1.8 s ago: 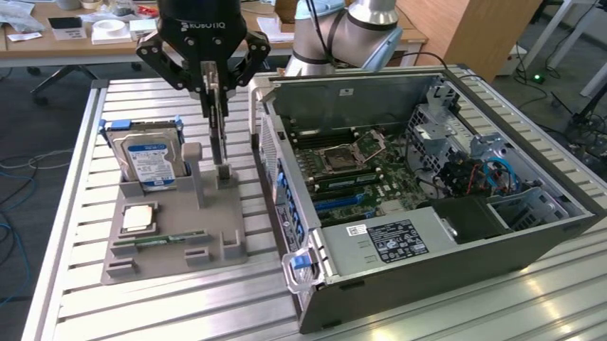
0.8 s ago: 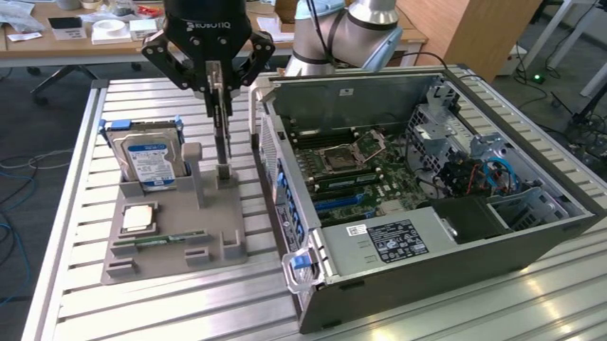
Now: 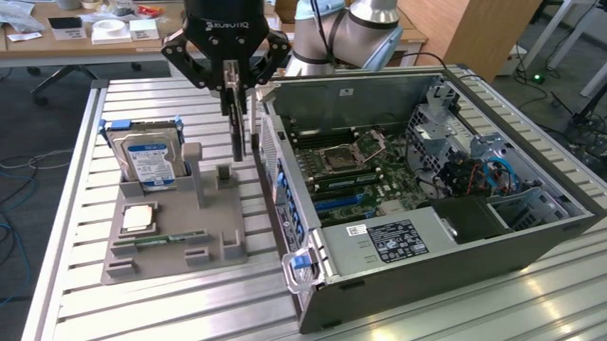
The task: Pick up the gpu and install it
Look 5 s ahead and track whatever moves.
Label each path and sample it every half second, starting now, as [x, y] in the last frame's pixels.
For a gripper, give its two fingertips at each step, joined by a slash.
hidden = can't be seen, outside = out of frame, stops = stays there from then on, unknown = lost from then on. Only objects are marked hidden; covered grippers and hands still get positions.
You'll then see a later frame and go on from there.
graphics card with black fan: [235, 112] [248, 111] [261, 109] [273, 108] [286, 107] [298, 106] [309, 105] [320, 104] [331, 103] [341, 102] [347, 102]
gripper: [240, 111]/[227, 112] [252, 110]/[239, 111] [264, 109]/[251, 110] [276, 108]/[263, 109] [288, 107]/[276, 107] [300, 105]/[288, 106] [312, 104]/[301, 105] [325, 103]/[313, 104] [335, 102]/[324, 103] [342, 101]/[331, 102] [348, 101]/[337, 101]

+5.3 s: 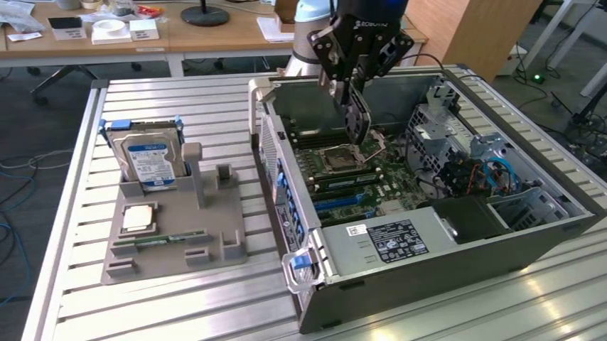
graphics card with black fan: [351, 101] [356, 100] [363, 100] [368, 99] [374, 99] [376, 99] [376, 99] [378, 98] [383, 98] [389, 97] [395, 96]
gripper: [351, 100]/[341, 101] [357, 100]/[346, 101] [363, 99]/[353, 100] [370, 98]/[359, 99] [375, 98]/[365, 99] [376, 98]/[365, 99] [376, 98]/[366, 99] [376, 98]/[366, 99] [380, 97]/[370, 98] [389, 97]/[379, 97] [398, 96]/[388, 97]

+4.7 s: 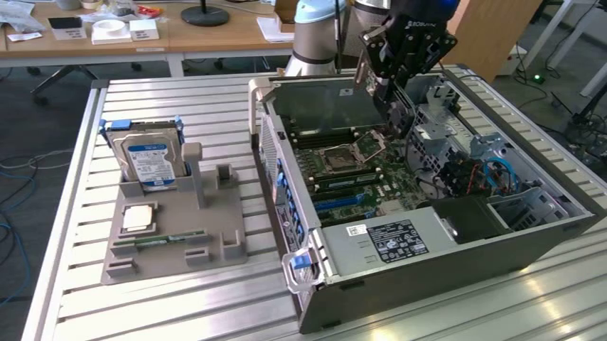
graphics card with black fan: [391, 97] [397, 96] [403, 95] [409, 95] [412, 94] [418, 93] [425, 93] [430, 92] stops
gripper: [393, 96]/[383, 97] [401, 96]/[391, 96] [408, 95]/[399, 96] [413, 94]/[404, 95] [417, 94]/[407, 95] [422, 94]/[413, 94] [430, 93]/[421, 94] [438, 92]/[429, 93] stops

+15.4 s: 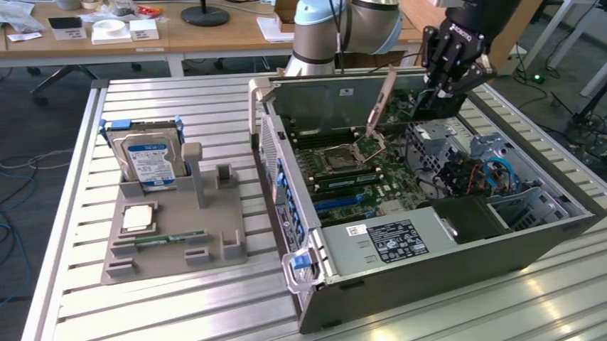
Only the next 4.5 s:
graphics card with black fan: [417, 101] [416, 102] [415, 104] [413, 108] [411, 111] [410, 112] [409, 113] [408, 114] [406, 115] [403, 117]
gripper: [425, 100]/[431, 107] [425, 101]/[430, 107] [423, 103]/[429, 109] [421, 106]/[426, 113] [419, 109]/[424, 116] [418, 110]/[424, 116] [418, 111]/[423, 117] [417, 112]/[422, 118] stops

